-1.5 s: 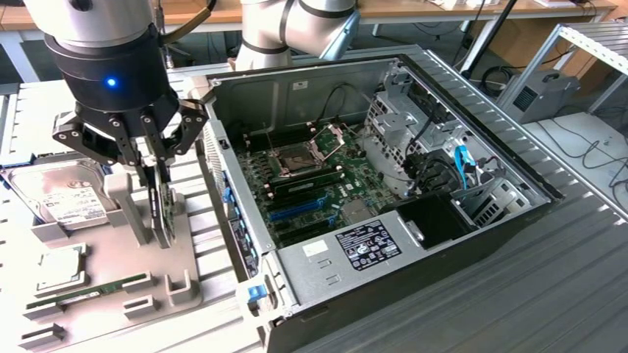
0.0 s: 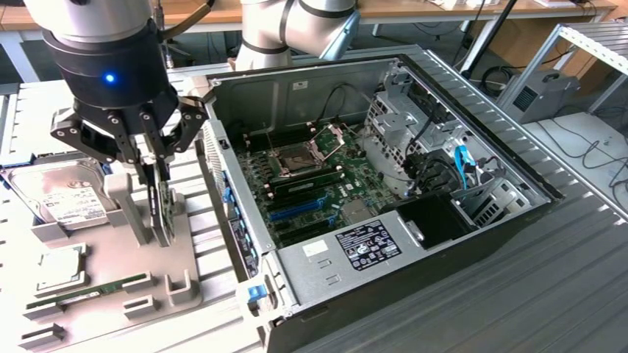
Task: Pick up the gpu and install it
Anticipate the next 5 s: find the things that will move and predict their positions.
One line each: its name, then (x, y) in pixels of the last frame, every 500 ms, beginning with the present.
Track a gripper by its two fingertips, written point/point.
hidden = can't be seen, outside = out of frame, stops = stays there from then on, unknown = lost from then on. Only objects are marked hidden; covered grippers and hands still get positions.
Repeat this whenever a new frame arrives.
graphics card: (159, 198) (158, 197) (158, 195) (157, 193) (157, 191) (156, 190) stops

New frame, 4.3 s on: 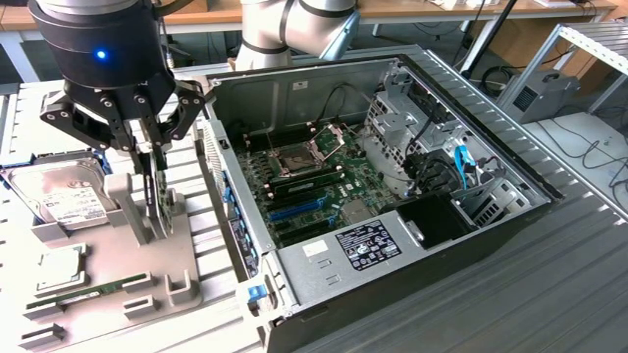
graphics card: (155, 186) (154, 186) (154, 185) (153, 183) (153, 182) (152, 179) (151, 177) (151, 175) (150, 173) stops
gripper: (162, 166)/(145, 168) (161, 165)/(145, 168) (161, 165)/(145, 167) (161, 163)/(144, 166) (160, 161)/(144, 164) (160, 160)/(143, 162) (159, 158)/(143, 161) (159, 156)/(142, 159) (158, 154)/(141, 157) stops

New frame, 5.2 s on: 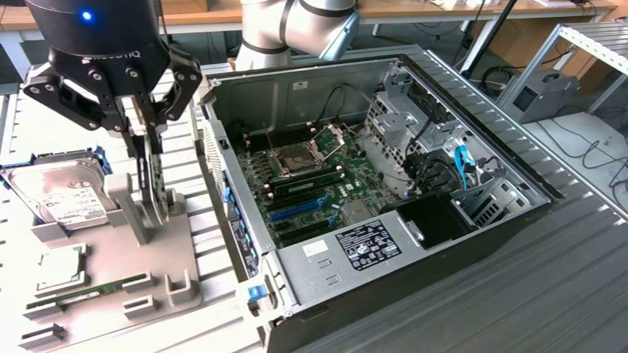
graphics card: (149, 169) (148, 167) (148, 165) (147, 163) (146, 161) (146, 159) (143, 154) (154, 144) (171, 138) (192, 135) (196, 135)
gripper: (157, 150)/(139, 152) (156, 148)/(139, 151) (155, 146)/(138, 149) (155, 144)/(137, 147) (154, 142)/(137, 145) (154, 140)/(136, 143) (153, 138)/(135, 141) (149, 125)/(130, 127) (173, 121)/(155, 124) (194, 121)/(176, 123) (204, 120)/(187, 122)

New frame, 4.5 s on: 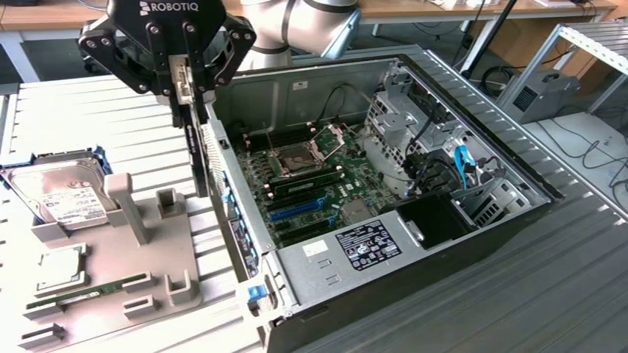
graphics card: (192, 135) (196, 135) (200, 135) (203, 134) (207, 134) (209, 134) (212, 133) (214, 133) (218, 133) (222, 133) (226, 132)
gripper: (194, 121)/(176, 123) (204, 120)/(187, 122) (208, 120)/(191, 122) (211, 120)/(194, 122) (214, 120)/(197, 122) (217, 120)/(200, 122) (219, 120)/(202, 122) (221, 120)/(205, 122) (224, 120)/(208, 122) (227, 119)/(211, 122) (231, 119)/(215, 121)

